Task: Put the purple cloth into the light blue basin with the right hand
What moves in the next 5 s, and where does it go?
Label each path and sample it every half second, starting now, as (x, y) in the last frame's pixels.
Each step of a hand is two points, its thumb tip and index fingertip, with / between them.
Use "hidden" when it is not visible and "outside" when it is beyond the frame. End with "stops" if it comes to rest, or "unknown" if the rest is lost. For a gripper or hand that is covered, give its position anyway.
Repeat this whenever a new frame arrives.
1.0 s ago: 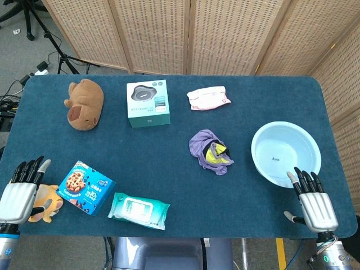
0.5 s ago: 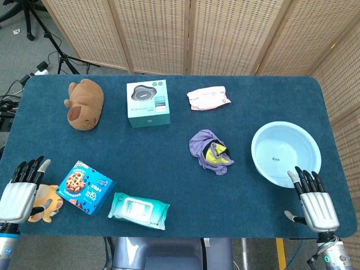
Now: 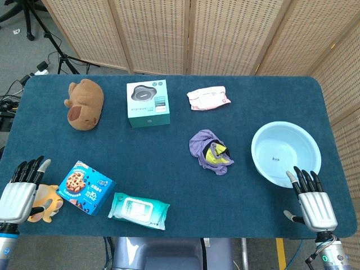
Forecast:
purple cloth with yellow patch: (210, 152) (210, 152) (210, 152) (210, 152) (210, 152) (210, 152) (210, 152) (210, 152) (212, 159) (215, 162) (212, 161)
right robot hand: (285, 211)/(287, 172) (269, 209)/(267, 169) (237, 194)/(229, 155) (207, 178)/(198, 140) (202, 171)/(194, 135) (202, 172)/(196, 137) (198, 173)/(192, 140) (200, 171)/(195, 137) (206, 165)/(201, 146) (206, 163)/(202, 148) (203, 160)/(198, 145)

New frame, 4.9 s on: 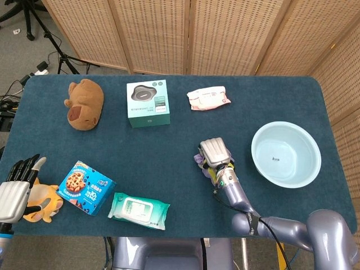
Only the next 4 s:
purple cloth with yellow patch: (214, 162) (206, 156) (220, 138) (259, 138) (284, 144) (288, 151) (278, 156) stops
left robot hand: (49, 199)/(45, 158) (50, 199)/(46, 159) (50, 200)/(46, 159) (52, 202)/(50, 161) (54, 203)/(52, 162) stops
right robot hand: (204, 161)/(200, 147) (197, 155)/(191, 140) (208, 136)/(204, 117) (252, 133)/(251, 113) (279, 138)/(284, 119) (283, 145)/(292, 123) (282, 152)/(291, 115) (284, 172)/(292, 134) (286, 191)/(292, 154)

